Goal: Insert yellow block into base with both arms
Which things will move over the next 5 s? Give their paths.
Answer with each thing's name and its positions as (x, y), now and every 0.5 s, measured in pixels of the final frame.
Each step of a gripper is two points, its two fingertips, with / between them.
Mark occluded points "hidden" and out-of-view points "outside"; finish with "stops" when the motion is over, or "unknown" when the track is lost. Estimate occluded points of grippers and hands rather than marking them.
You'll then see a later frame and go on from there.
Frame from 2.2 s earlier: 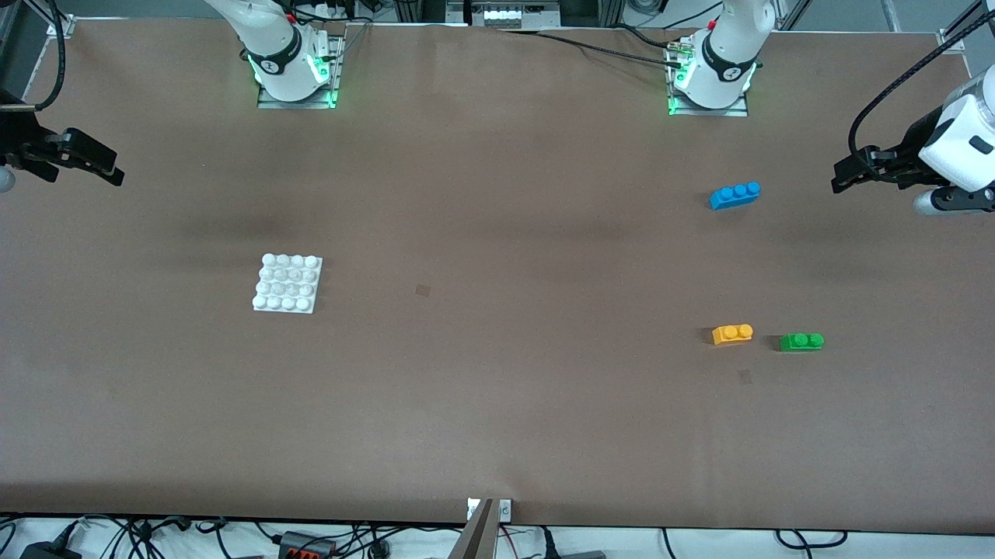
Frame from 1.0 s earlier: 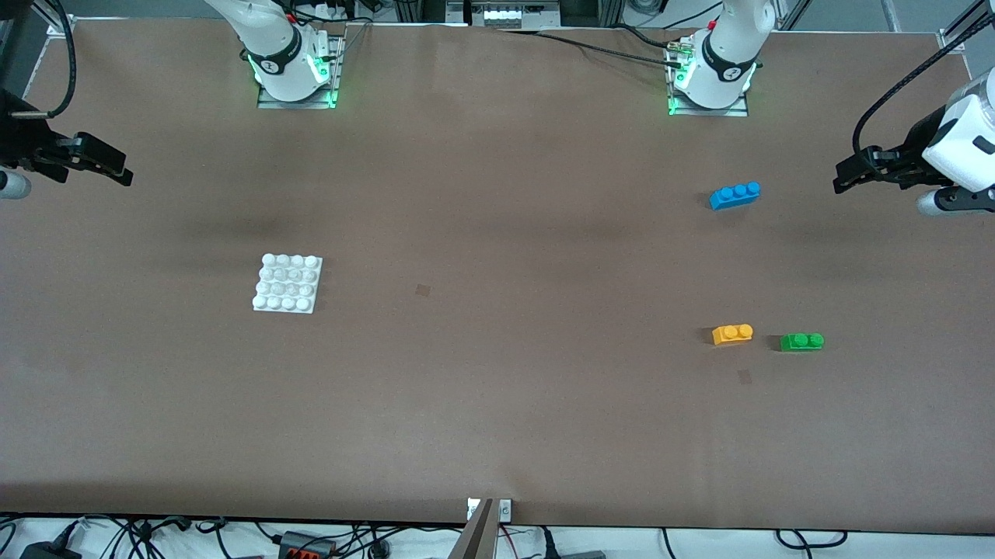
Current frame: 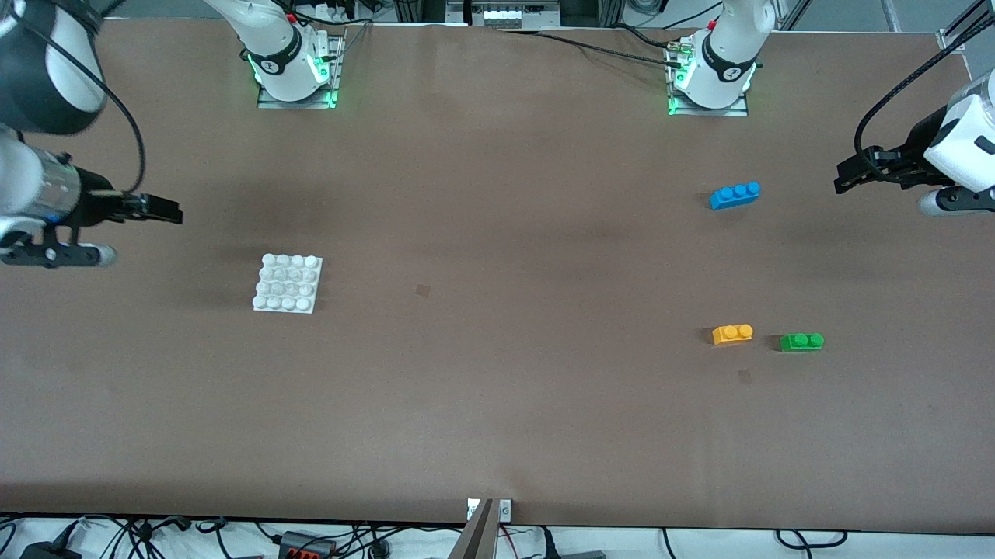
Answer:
white studded base: (288, 283) (288, 283) (288, 283) (289, 283) (292, 284) (296, 283) (307, 281) (332, 280) (376, 279) (426, 278) (467, 275)
robot's left gripper: (838, 188)/(898, 184) (838, 188)/(897, 184) (833, 189)/(893, 186) (838, 188)/(899, 187) (833, 193)/(891, 193) (827, 202)/(880, 201) (779, 278)/(824, 277) (733, 300)/(778, 299) (721, 310)/(764, 310) (718, 318)/(759, 317) (730, 328)/(771, 327)
robot's right gripper: (124, 217)/(177, 218) (207, 265)/(252, 269) (247, 276)/(286, 279) (253, 289)/(292, 289) (258, 291)/(297, 290) (263, 291)/(302, 289) (277, 290)/(315, 287) (298, 290)/(337, 284) (351, 289)/(389, 285) (394, 287)/(431, 286) (440, 279)/(477, 277)

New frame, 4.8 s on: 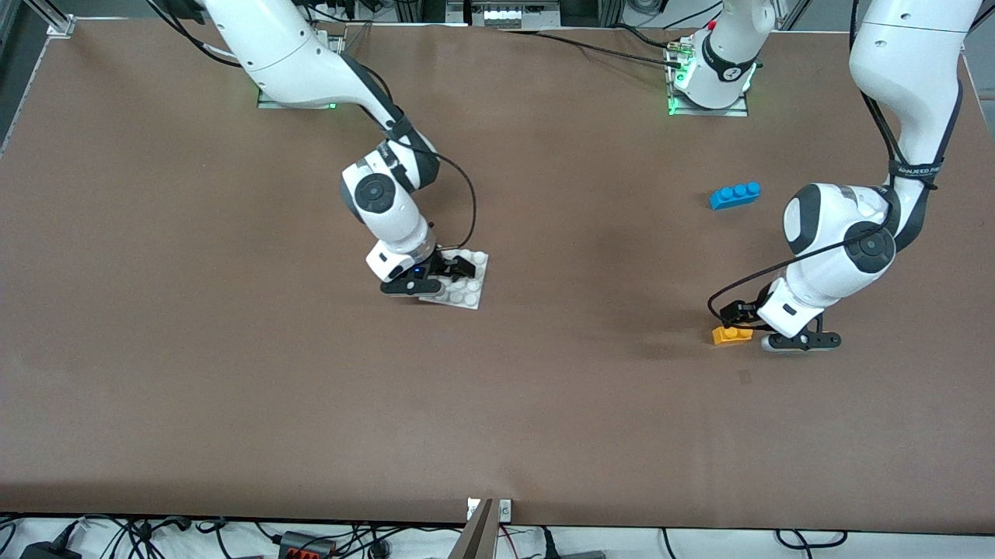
white studded base: (454, 278) (489, 269) (518, 266) stops
yellow block: (732, 334) (732, 334) (732, 334) (732, 334) (732, 334) (732, 334) (730, 333) (708, 329) (685, 325) hidden hidden
robot's left gripper: (726, 324)/(768, 323) (726, 334)/(767, 333) (721, 337)/(761, 336) (717, 337)/(757, 336) (716, 337)/(755, 336) (718, 337)/(749, 336) (719, 337)/(748, 336) (715, 337)/(744, 337) (678, 327)/(707, 331) (594, 291)/(624, 295) (532, 251)/(561, 257)
robot's right gripper: (424, 285)/(461, 284) (461, 275)/(498, 271) (489, 268)/(526, 263) (493, 268)/(531, 263) (449, 254)/(492, 251) (304, 248)/(353, 236) (151, 213)/(210, 206) (53, 166)/(115, 168) (40, 173)/(100, 176) (49, 175)/(110, 177) (51, 176)/(111, 178)

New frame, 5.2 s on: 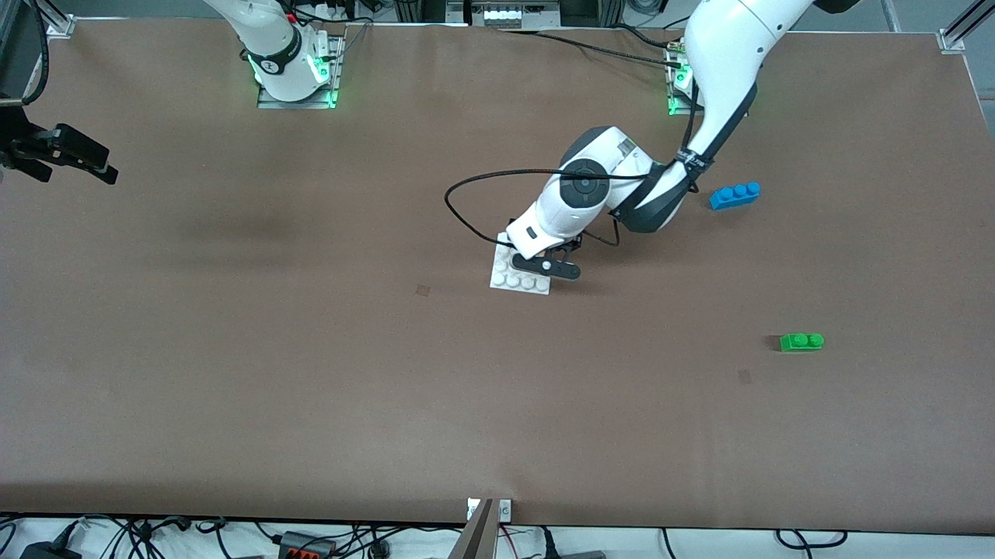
robot's left gripper: (521, 243)/(550, 249) (521, 254)/(549, 261) (514, 251)/(542, 258) (509, 249)/(536, 257) (507, 249)/(535, 258) (522, 258)/(564, 266) (623, 297)/(670, 304) (721, 297)/(771, 308) (823, 275)/(873, 290) (829, 255)/(888, 269) (877, 204)/(934, 207)

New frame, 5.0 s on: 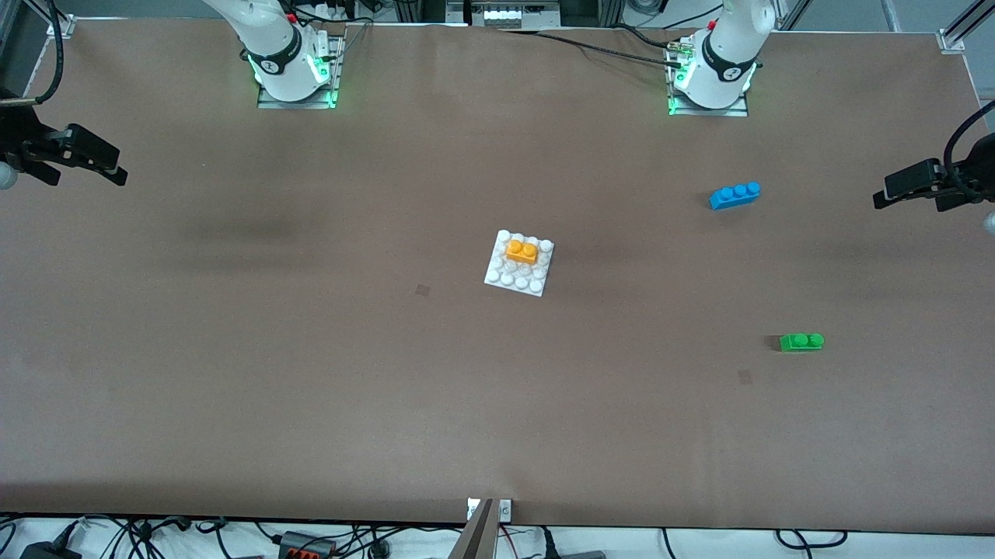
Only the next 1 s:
robot's left gripper: (876, 203)/(934, 207) (840, 203)/(900, 208) (848, 204)/(911, 207)

